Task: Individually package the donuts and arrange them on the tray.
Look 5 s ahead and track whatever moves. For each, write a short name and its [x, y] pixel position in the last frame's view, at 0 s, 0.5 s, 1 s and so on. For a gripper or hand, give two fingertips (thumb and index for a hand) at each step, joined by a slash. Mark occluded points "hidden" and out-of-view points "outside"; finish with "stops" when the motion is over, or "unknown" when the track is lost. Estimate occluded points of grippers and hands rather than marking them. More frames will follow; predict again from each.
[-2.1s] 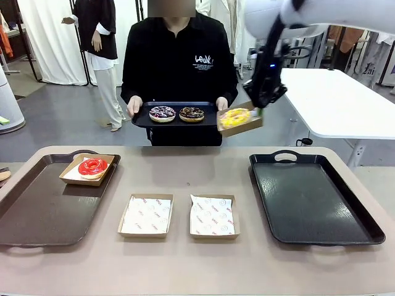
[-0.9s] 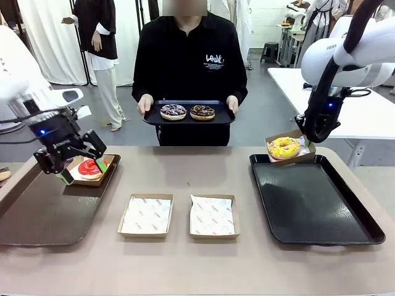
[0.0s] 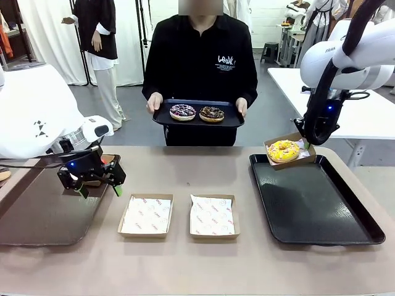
yellow frosted donut: [284, 151] [284, 151] [284, 152] [281, 161] [277, 170] [276, 171] [276, 171] [276, 171] stops
paper-lined cardboard box: [289, 151] [289, 151] [290, 152] [287, 161] [282, 170] [281, 171] [281, 171] [281, 171] [282, 173] stops
paper-lined cardboard box: [147, 216] [147, 216] [147, 216] [147, 216] [147, 216] [147, 216] [147, 216] [147, 216] [145, 216] [144, 215] [141, 192]
robot's left gripper: [120, 194]/[89, 196] [120, 194]/[89, 196] [120, 196]/[89, 197] [128, 200]/[97, 200] [132, 205]/[101, 205] [134, 208]/[103, 208] [138, 211]/[108, 211] [131, 213]/[123, 212] [131, 213]/[123, 212] [127, 211]/[127, 211] [125, 195]/[125, 195]
robot's right gripper: [308, 148]/[307, 148] [308, 148]/[307, 148] [308, 150]/[308, 150] [306, 159]/[306, 159] [300, 168]/[299, 168] [298, 168]/[298, 168] [298, 168]/[298, 168] [302, 168]/[294, 167] [306, 168]/[290, 166] [313, 165]/[286, 163] [318, 156]/[292, 147]

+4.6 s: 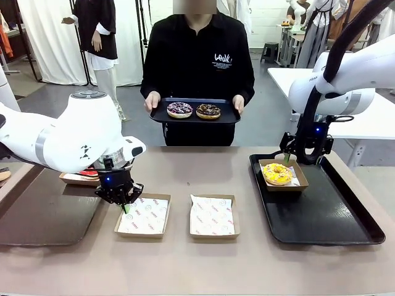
paper-lined cardboard box: [144, 215] [140, 186] [144, 155] [152, 139] [154, 135] [154, 135] [154, 136] [154, 138] [155, 138] [155, 137] [143, 138]
white-drizzled chocolate donut: [180, 110] [181, 109] [181, 107] [179, 105] [180, 101] [174, 107] [162, 127] [156, 138] [155, 138] [155, 138] [144, 139]
chocolate sprinkle donut: [208, 112] [209, 111] [210, 108] [208, 107] [209, 107] [211, 108] [215, 110] [220, 112] [213, 112] [207, 112] [202, 113]
small black serving tray: [195, 110] [196, 110] [196, 108] [195, 107] [196, 107] [198, 108] [201, 109] [206, 111] [199, 112] [193, 112] [188, 113]
hand on the left: [154, 107]/[149, 111] [157, 106]/[151, 110] [157, 103]/[151, 108] [178, 88]/[172, 93] [194, 97]/[189, 103] [191, 106]/[185, 109] [182, 124]/[173, 129] [177, 133]/[165, 142] [166, 124]/[157, 131] [155, 114]/[149, 120] [147, 110]/[142, 114]
hand on the right: [236, 108]/[240, 113] [237, 107]/[241, 112] [237, 106]/[241, 111] [236, 104]/[240, 109] [237, 104]/[241, 110] [239, 106]/[242, 111] [242, 107]/[246, 112] [247, 109]/[251, 113] [241, 109]/[245, 114] [235, 109]/[239, 114] [231, 111]/[235, 115]
robot's left gripper: [127, 211]/[127, 211] [123, 185]/[123, 185] [126, 148]/[126, 148] [135, 134]/[134, 134] [136, 130]/[136, 130] [137, 131]/[136, 131] [137, 131]/[136, 131] [137, 131]/[136, 131] [137, 131]/[136, 131] [137, 131]/[136, 131] [132, 131]/[132, 131]
robot's right gripper: [313, 164]/[287, 162] [326, 153]/[300, 141] [386, 146]/[369, 120] outside [391, 176]/[391, 146] [388, 176]/[388, 147] [388, 176]/[387, 147] [389, 176]/[388, 147] [389, 176]/[388, 147] [389, 176]/[388, 147] [386, 174]/[385, 145]

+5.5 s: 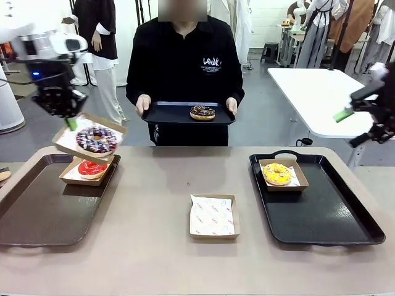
paper-lined cardboard box: [90, 138] [59, 156] [56, 163] [55, 163] [52, 162] [25, 170] [22, 175] [20, 180] [24, 182] [30, 182] [39, 192]
white-drizzled chocolate donut: [96, 141] [66, 157] [62, 165] [62, 165] [59, 165] [30, 175] [28, 179] [26, 184] [31, 185] [38, 186] [46, 195]
chocolate sprinkle donut: [202, 113] [209, 112] stops
small black serving tray: [188, 113] [195, 112] stops
hand on the left: [146, 109]/[141, 115] [153, 107]/[147, 113] [157, 107]/[152, 113] [157, 108]/[152, 113] [156, 108]/[151, 113] stops
hand on the right: [231, 110]/[235, 115] [238, 109]/[241, 113] [241, 110]/[245, 115] [241, 110]/[245, 115] [241, 110]/[244, 115] [240, 110]/[244, 115] [240, 110]/[244, 115] [240, 110]/[244, 115] [240, 110]/[243, 115] [239, 109]/[243, 114] outside
robot's left gripper: [79, 128]/[79, 128] [42, 146]/[42, 146] [38, 155]/[38, 155] [37, 155]/[37, 155] [35, 154]/[35, 154] [4, 162]/[4, 162] outside outside outside [6, 177]/[6, 177] [20, 185]/[19, 185]
robot's right gripper: [355, 146]/[340, 122] [304, 153]/[278, 139] [295, 159]/[268, 147] [295, 158]/[268, 145] [295, 159]/[267, 148] [273, 175]/[241, 169] [262, 190]/[231, 184] [261, 191]/[230, 185] [260, 191]/[228, 185] [256, 200]/[224, 198] [251, 209]/[220, 208]

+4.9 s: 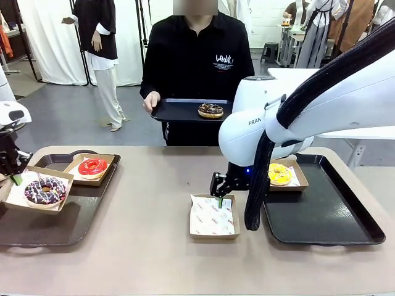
paper-lined cardboard box: [38, 190] [41, 201] [41, 204] [41, 207] stops
paper-lined cardboard box: [214, 216] [214, 216] [214, 216] [214, 216] [214, 216] [214, 216] [214, 217] [215, 209] [215, 189] [214, 159] [207, 137]
white-drizzled chocolate donut: [46, 192] [47, 203] [47, 207] stops
robot's left gripper: [18, 183]/[17, 183] [24, 192]/[23, 192] [23, 195]/[23, 195] [24, 198]/[23, 198] [25, 197]/[24, 197] [36, 194]/[10, 194] [37, 193]/[7, 192] [38, 192]/[5, 191] [35, 183]/[3, 187] [8, 139]/outside outside
robot's right gripper: [252, 207]/[221, 206] [251, 214]/[220, 214] [248, 215]/[217, 216] [247, 212]/[217, 213] [247, 212]/[217, 213] [243, 213]/[221, 213] [237, 214]/[231, 214] [234, 214]/[234, 214] [236, 199]/[236, 199] [240, 149]/[240, 149] [229, 132]/[229, 132]

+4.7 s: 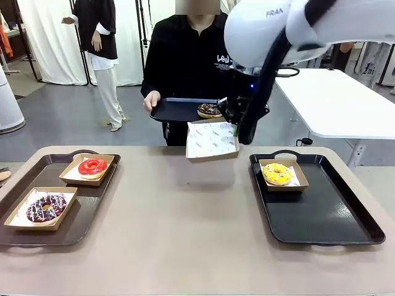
paper-lined cardboard box: [212, 140] [203, 136] [204, 136] [206, 139] [206, 139] [206, 139] [206, 140] [224, 143] [264, 153] [304, 170] [313, 180]
chocolate sprinkle donut: [210, 111] [207, 112] [205, 112] [203, 111] [198, 111] [205, 136] [205, 141] [221, 143] [259, 154] [299, 173] [308, 183]
small black serving tray: [196, 111] [193, 112] [191, 113] [192, 114] [193, 114] [193, 115] [190, 116] [183, 117] [182, 116] [185, 116] [213, 110]
hand on the left: [154, 105]/[150, 112] [153, 102]/[144, 110] [202, 97]/[198, 104] [203, 106]/[200, 113] [199, 103]/[192, 109] [203, 114]/[197, 123] [178, 103]/[173, 110] [145, 112]/[138, 115] [141, 112]/[135, 115] [144, 112]/[137, 117] [175, 110]/[173, 117]
hand on the right: outside outside outside outside outside outside outside outside [225, 111]/[229, 116] [228, 110]/[232, 113] [249, 99]/[247, 102]
robot's right gripper: [237, 137]/[237, 137] [226, 131]/[226, 131] [226, 132]/[226, 132] [228, 135]/[227, 135] [227, 135]/[226, 135] [227, 135]/[226, 135] [227, 135]/[226, 135] [237, 134]/[237, 134] [287, 141]/[287, 141] [330, 163]/[329, 163] [332, 176]/[332, 176]

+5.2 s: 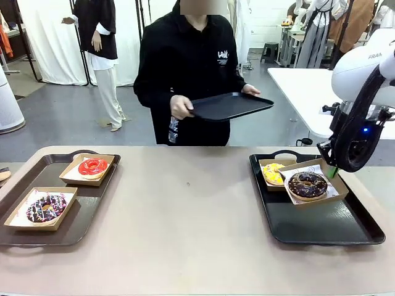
paper-lined cardboard box: [312, 183] [313, 181] [315, 189] [318, 196] [319, 202] [316, 206] stops
chocolate sprinkle donut: [307, 186] [308, 185] [310, 192] [313, 199] [314, 205] [312, 208] stops
small black serving tray: [228, 106] [255, 96] [275, 94] [296, 93] [314, 93] [323, 102] [329, 108] [331, 110] stops
hand on the left: [192, 109]/[192, 116] [233, 101]/[233, 107] [268, 102]/[265, 108] [302, 104]/[297, 109] [331, 106]/[324, 111] [337, 110]/[331, 116] [341, 115]/[337, 123] [343, 120]/[345, 127] [343, 121]/[348, 128] stops
hand on the right: [259, 92]/[254, 96] [274, 80]/[270, 84] [283, 79]/[279, 83] [292, 79]/[287, 83] [301, 80]/[296, 84] [310, 88]/[304, 91] [316, 94]/[309, 97] [315, 97]/[310, 100] stops
robot's right gripper: [331, 177]/[331, 177] [332, 175]/[332, 175] [337, 178]/[337, 178] [343, 191]/[343, 191] [339, 197]/[339, 197] [343, 199]/[322, 196] [347, 196]/[318, 193] [348, 196]/[318, 193] [364, 170]/[338, 164] outside/[394, 121] outside

